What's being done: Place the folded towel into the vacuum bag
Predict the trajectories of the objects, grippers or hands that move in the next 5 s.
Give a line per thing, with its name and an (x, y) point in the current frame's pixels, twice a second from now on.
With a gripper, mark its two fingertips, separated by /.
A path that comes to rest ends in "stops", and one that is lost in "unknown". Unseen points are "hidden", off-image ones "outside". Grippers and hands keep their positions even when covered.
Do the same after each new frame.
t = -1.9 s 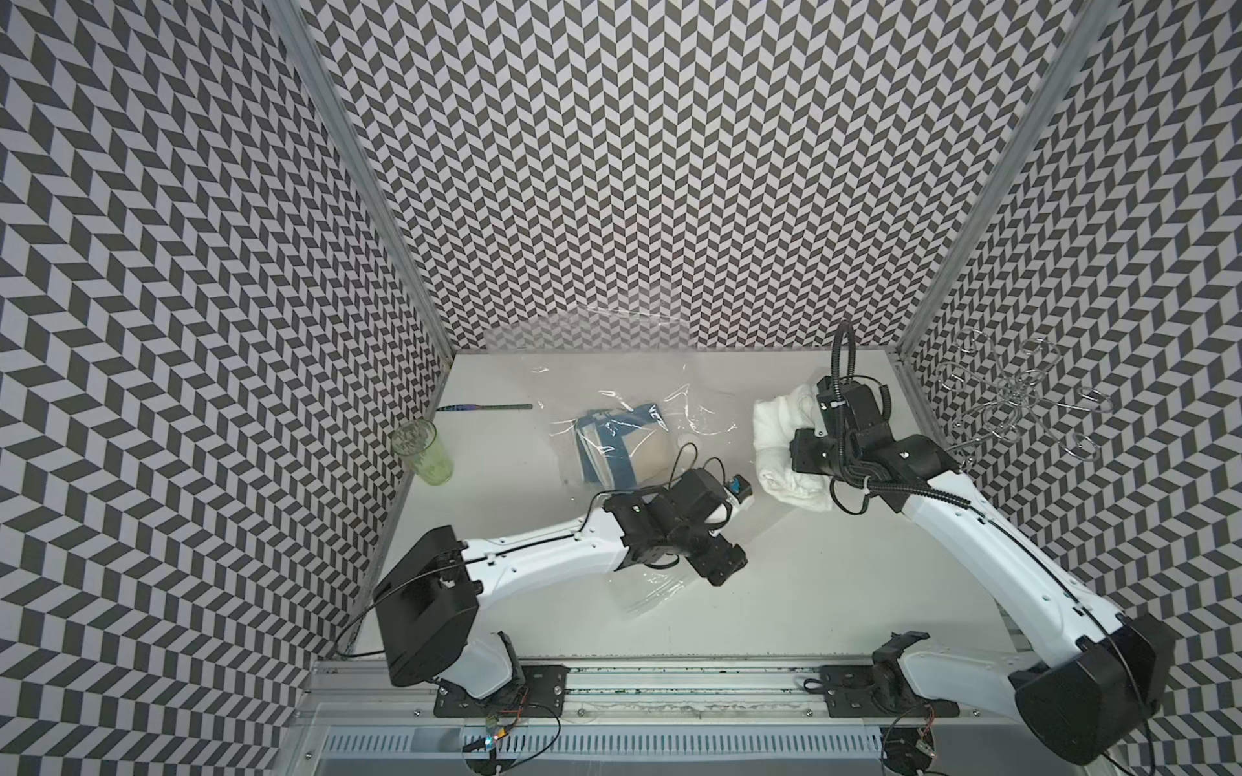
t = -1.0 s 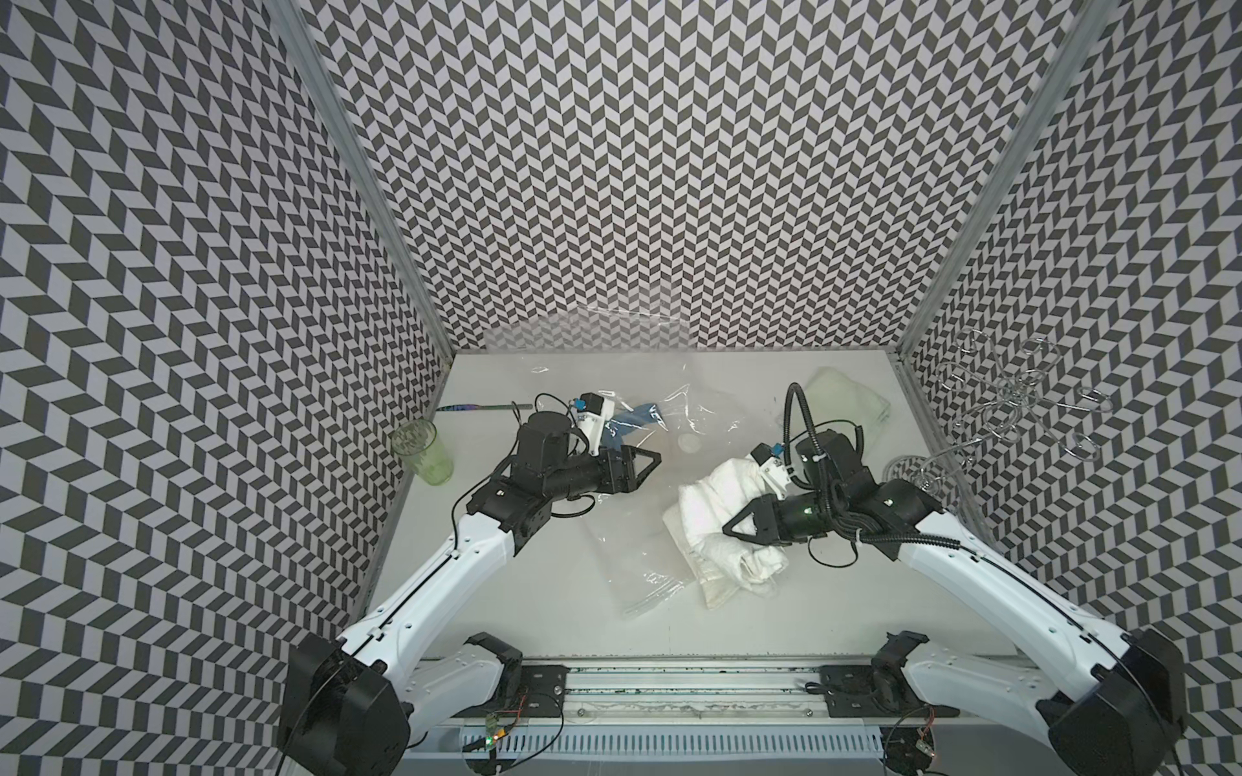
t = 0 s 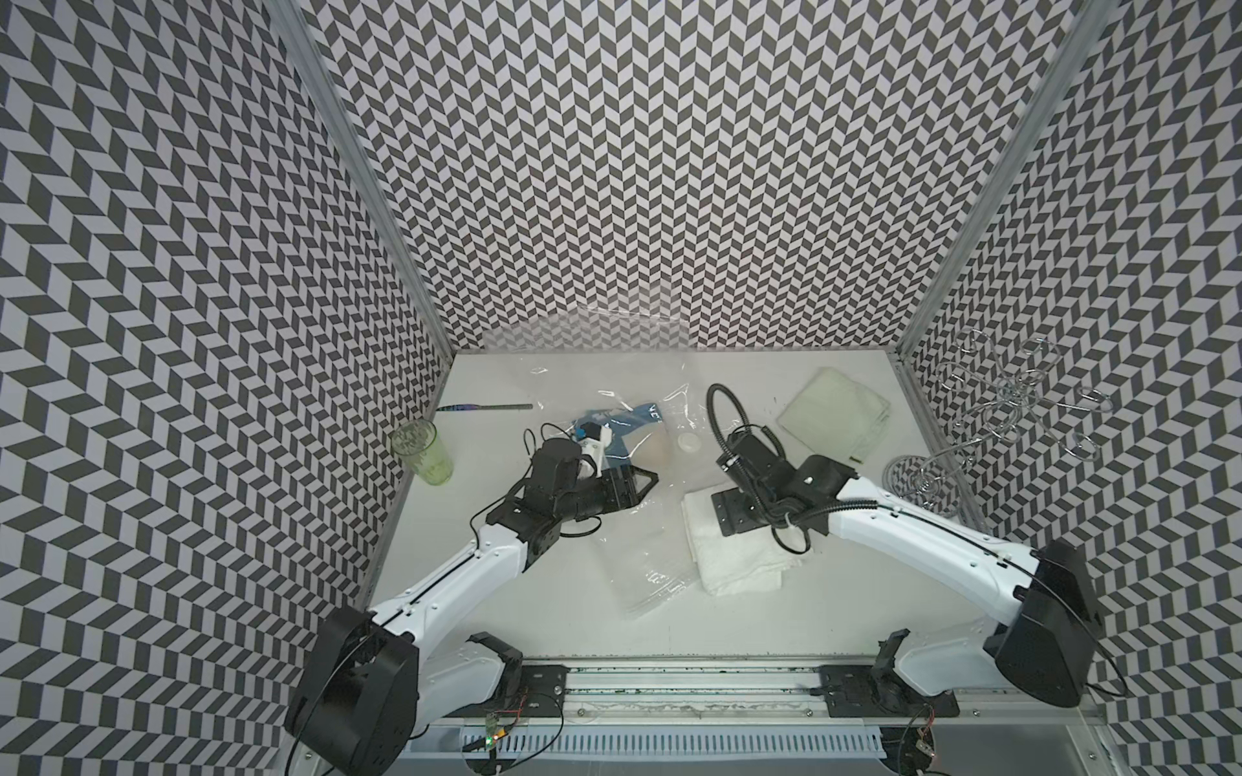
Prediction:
white folded towel: (736, 532) (737, 530) (732, 527) (713, 526) (711, 535) stops
cream folded towel: (747, 541) (747, 541) (746, 541) (743, 537) (747, 537) (748, 537) (754, 532) (762, 526) (797, 519) (840, 522) (854, 527)
robot's left gripper: (632, 485)/(656, 478) (584, 477)/(608, 464) (609, 491)/(633, 481) (620, 497)/(642, 488) (657, 512)/(675, 506) (679, 523)/(688, 519) (674, 522)/(684, 519) (683, 512)/(694, 510) (725, 530)/(732, 529) (718, 526)/(726, 526) (726, 501)/(740, 502)
robot's right gripper: (721, 511)/(764, 499) (692, 566)/(725, 550) (716, 544)/(721, 542) (676, 552)/(680, 551) (709, 542)/(713, 543) (724, 505)/(755, 507) (751, 513)/(785, 513) (765, 508)/(770, 508) (788, 506)/(791, 507) (877, 518)/(887, 523) (843, 494)/(883, 509)

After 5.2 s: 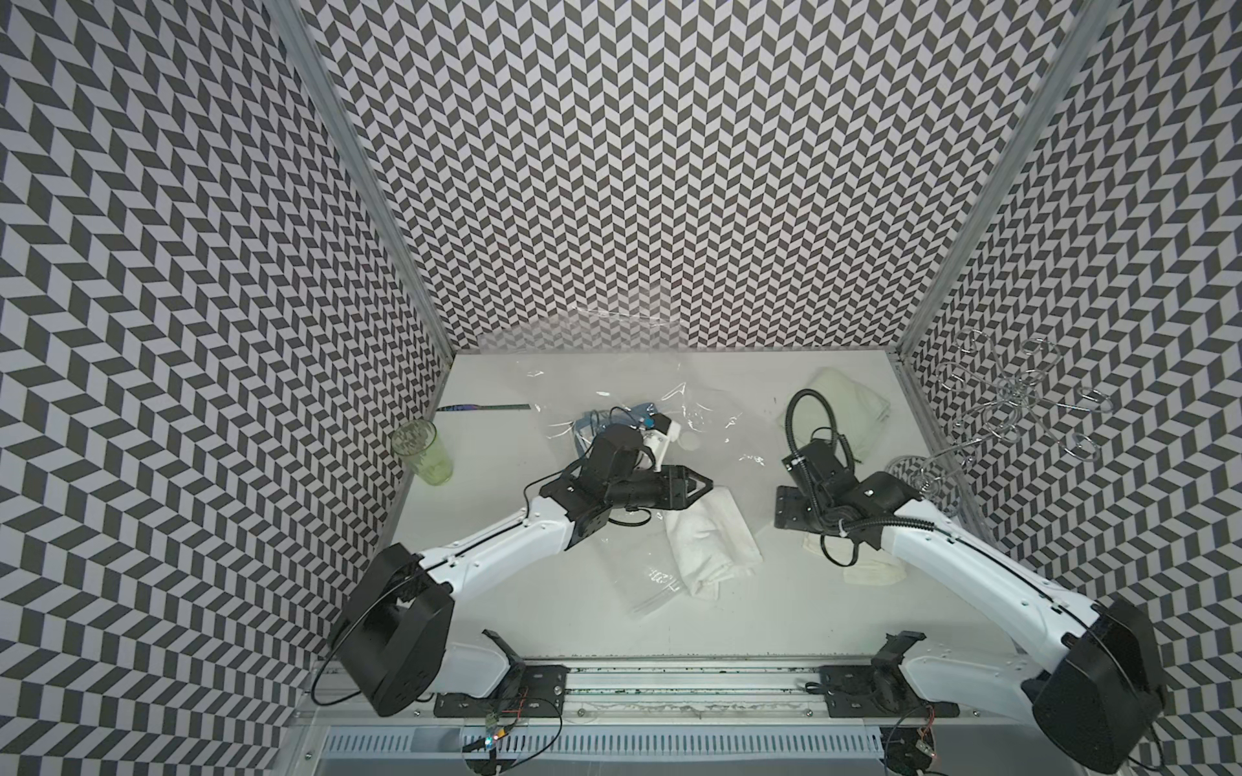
white folded towel: (712, 541) (699, 539) (702, 529) (745, 493) (806, 498) (808, 506) (802, 507) (797, 508) (781, 511) (719, 524) (712, 543)
robot's left gripper: (696, 485)/(712, 485) (654, 535)/(668, 531) (652, 546)/(663, 543) (634, 527)/(652, 525) (698, 550)/(733, 583) (682, 540)/(707, 568) (676, 529)/(689, 540) (673, 536)/(689, 552) (683, 523)/(684, 524) (683, 507)/(684, 508) (680, 501)/(681, 501)
robot's right gripper: (781, 507)/(825, 514) (694, 538)/(739, 531) (684, 550)/(696, 547) (748, 479)/(758, 480) (818, 506)/(828, 509) (804, 508)/(813, 510) (799, 508)/(809, 511) (794, 509)/(804, 512) (786, 512)/(795, 513) (703, 523)/(712, 522) (714, 563)/(724, 561)

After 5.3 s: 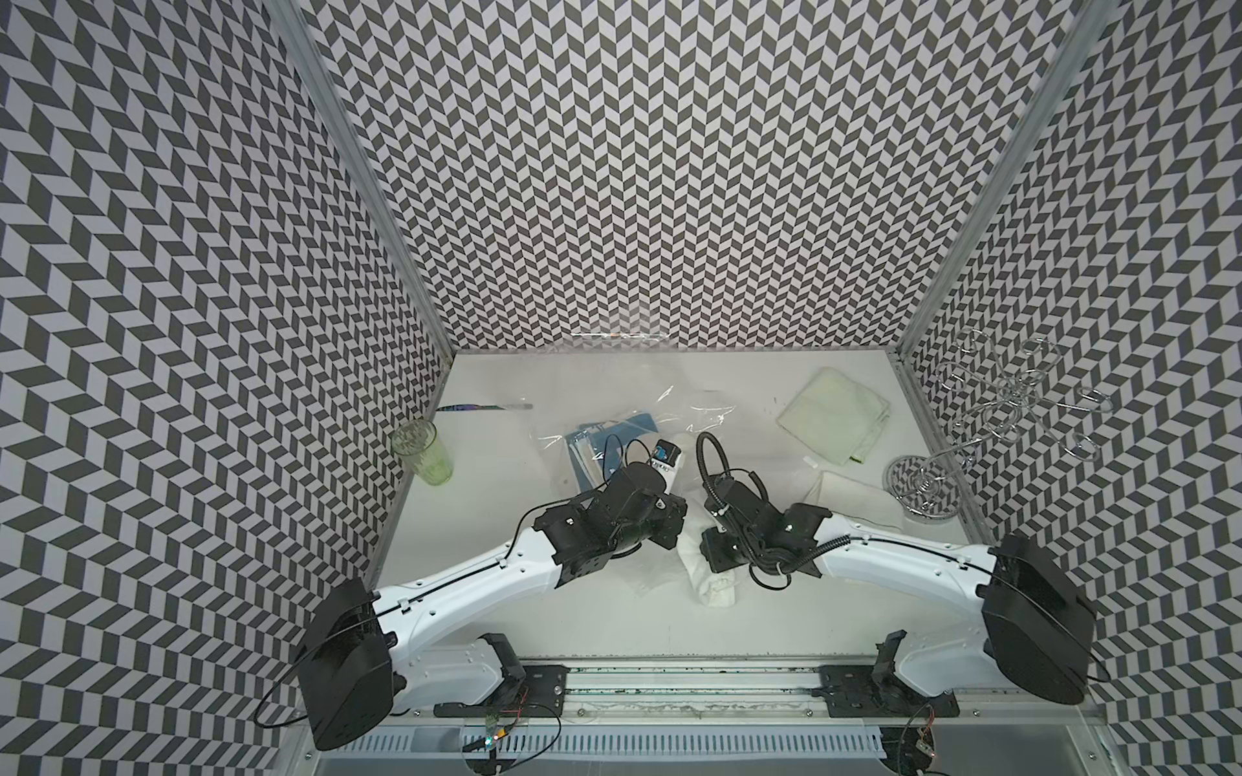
white folded towel: (708, 555) (699, 556) (692, 556) (685, 558) (681, 561) (686, 561) (685, 562) stops
robot's left gripper: (683, 502)/(684, 503) (679, 513)/(679, 513) (677, 520)/(678, 520) (674, 524)/(675, 525) (657, 550)/(658, 550) (665, 542)/(666, 542) stops
robot's right gripper: (703, 548)/(712, 546) (672, 553)/(703, 540) (686, 560)/(719, 547) (661, 563)/(665, 561) (646, 595)/(667, 578) (700, 609)/(724, 625) (684, 587)/(691, 594) (679, 577)/(698, 589) (712, 575)/(737, 599) (694, 558)/(696, 559) (700, 597)/(706, 605)

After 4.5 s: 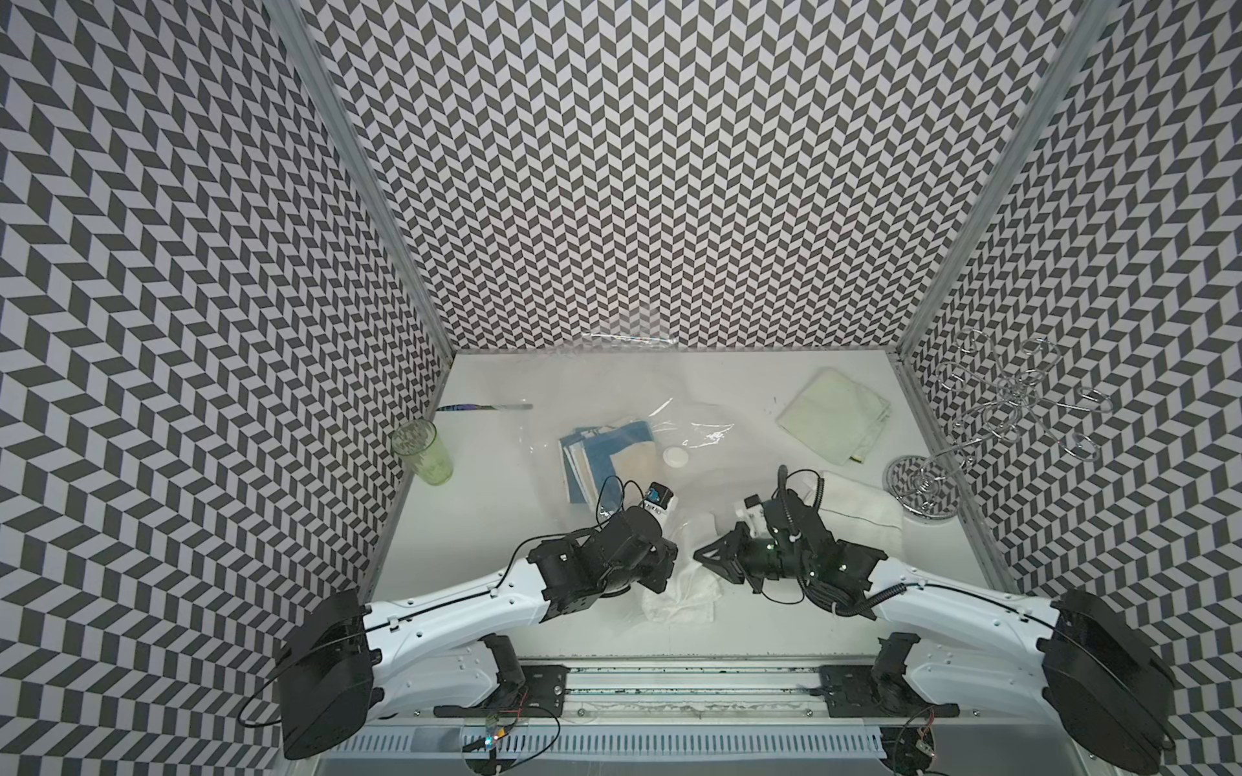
white folded towel: (679, 566) (679, 570) (673, 570) (656, 553) (637, 545) (637, 544) (637, 543) (640, 548) (645, 543) (635, 553) (621, 568)
clear plastic vacuum bag: (623, 462) (623, 462) (623, 462) (623, 464) (615, 462) (613, 469) (612, 476) (611, 482) (611, 483) (612, 490) (613, 498)
blue and beige folded towel: (609, 462) (609, 464) (609, 464) (607, 464) (594, 452) (586, 460) (578, 468) stops
robot's left gripper: (674, 548)/(674, 549) (673, 548)/(673, 548) (675, 551)/(675, 551) (672, 551)/(673, 551) (659, 552)/(660, 553) (657, 550)/(665, 554) (677, 539)/(697, 551) (707, 525)/(723, 534) (658, 520)/(674, 522) (641, 510)/(657, 510) (671, 514)/(688, 517)
robot's right gripper: (694, 558)/(696, 559) (700, 597)/(706, 605) (683, 589)/(701, 602) (656, 560)/(660, 560) (640, 543)/(644, 543) (635, 525)/(659, 527) (695, 548)/(721, 554) (753, 520)/(776, 526) (700, 480)/(705, 481) (657, 548)/(663, 549) (769, 468)/(812, 480)

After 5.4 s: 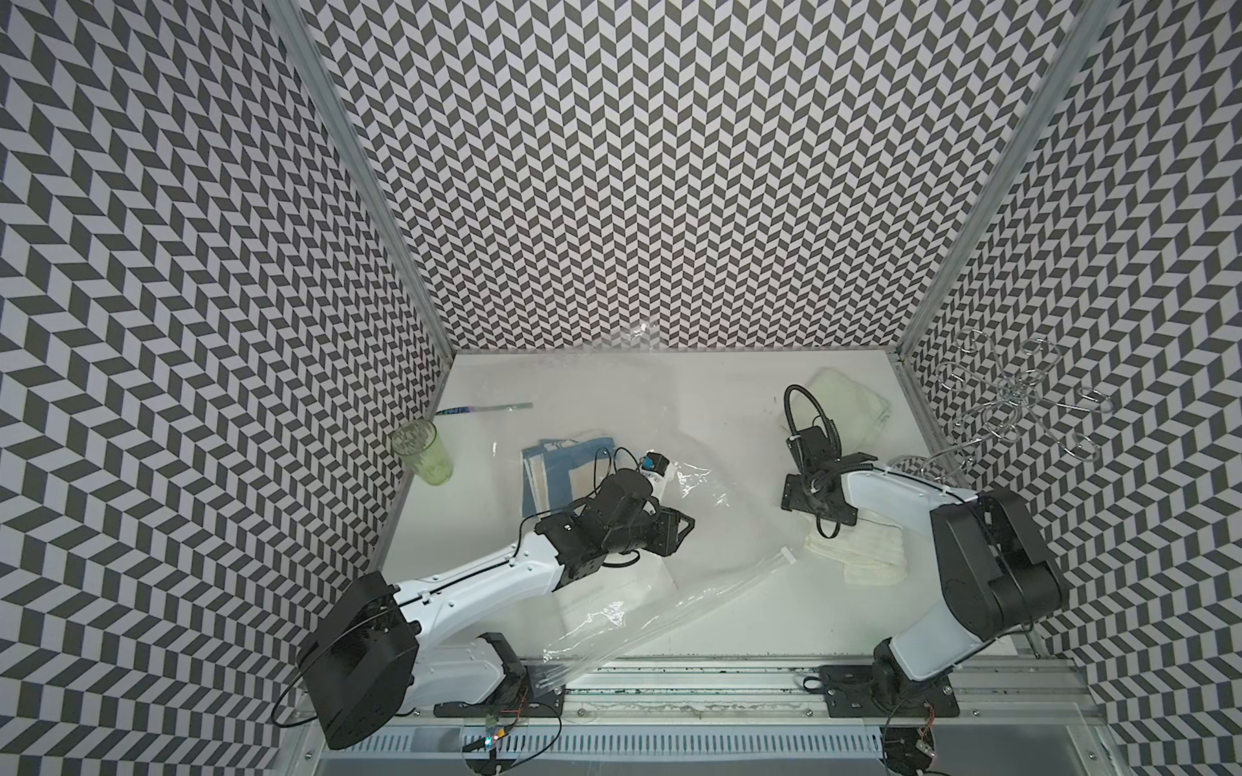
cream folded towel: (854, 528) (840, 522) (808, 510) (795, 504) (786, 464) (765, 462) (740, 506) (714, 549) (713, 547) (714, 544) (725, 540)
robot's left gripper: (677, 519)/(693, 524) (672, 513)/(689, 519) (676, 510)/(693, 515) (681, 510)/(697, 515) (678, 509)/(695, 515) (639, 465)/(656, 467) (651, 477)/(668, 479) (603, 466)/(620, 463) (606, 482)/(623, 480) (613, 482)/(628, 481) (648, 502)/(663, 502)
robot's right gripper: (796, 500)/(840, 510) (798, 494)/(804, 495) (760, 472)/(799, 477) (790, 494)/(832, 506) (799, 472)/(804, 473) (702, 482)/(706, 483) (731, 528)/(763, 530) (679, 551)/(721, 542) (705, 549)/(712, 547) (715, 555)/(726, 549) (719, 513)/(751, 507)

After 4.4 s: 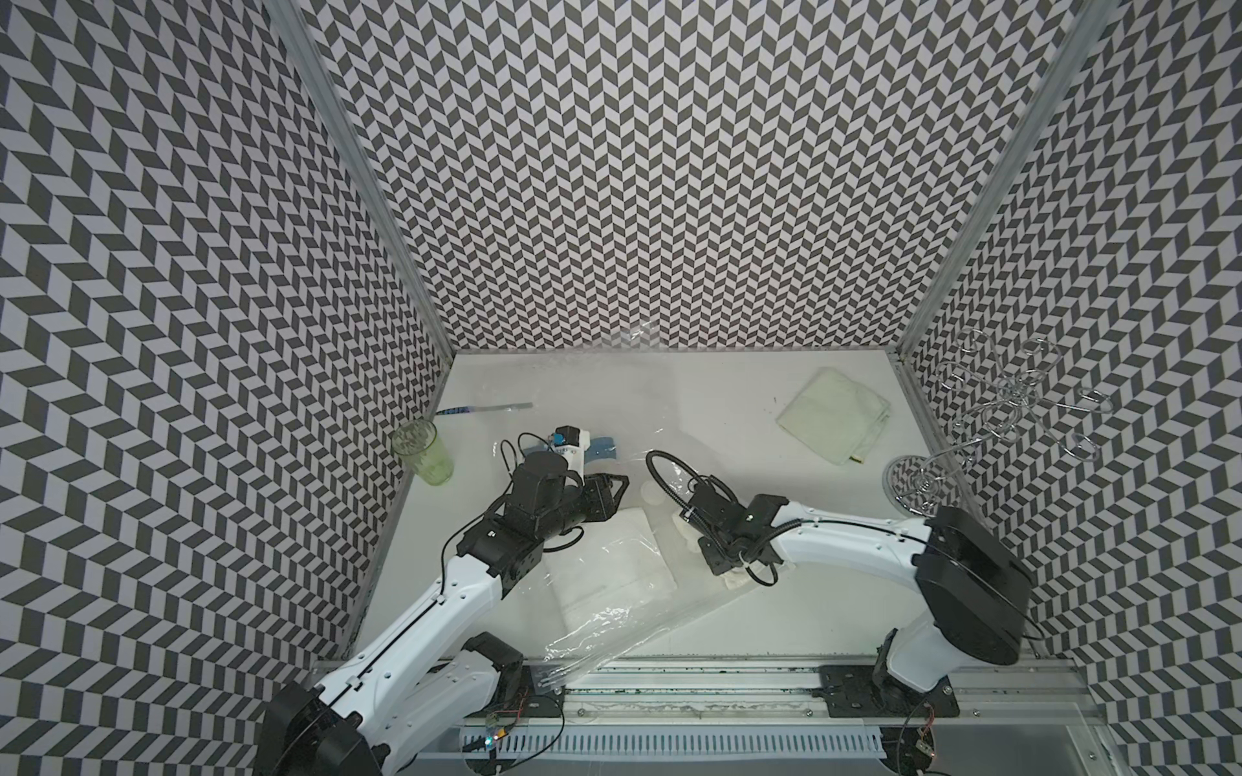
cream folded towel: (712, 545) (723, 541) (730, 540) (730, 541) (720, 545) (704, 550) (694, 546) (683, 543) (683, 538) (759, 502) (780, 502)
robot's left gripper: (612, 482)/(627, 480) (626, 490)/(642, 489) (710, 521)/(714, 521) (704, 528)/(706, 528) (704, 529)/(705, 529) (697, 532)/(698, 532) (667, 538)/(668, 538) (639, 519)/(640, 519) (621, 512)/(626, 511) (673, 564)/(708, 588) (665, 595)/(690, 631)
robot's right gripper: (720, 548)/(727, 544) (696, 544)/(729, 532) (742, 513)/(767, 513) (741, 506)/(767, 505) (731, 530)/(743, 529) (697, 554)/(700, 552) (673, 546)/(691, 541) (647, 553)/(681, 536) (672, 536)/(680, 531) (762, 477)/(769, 477) (777, 502)/(784, 502)

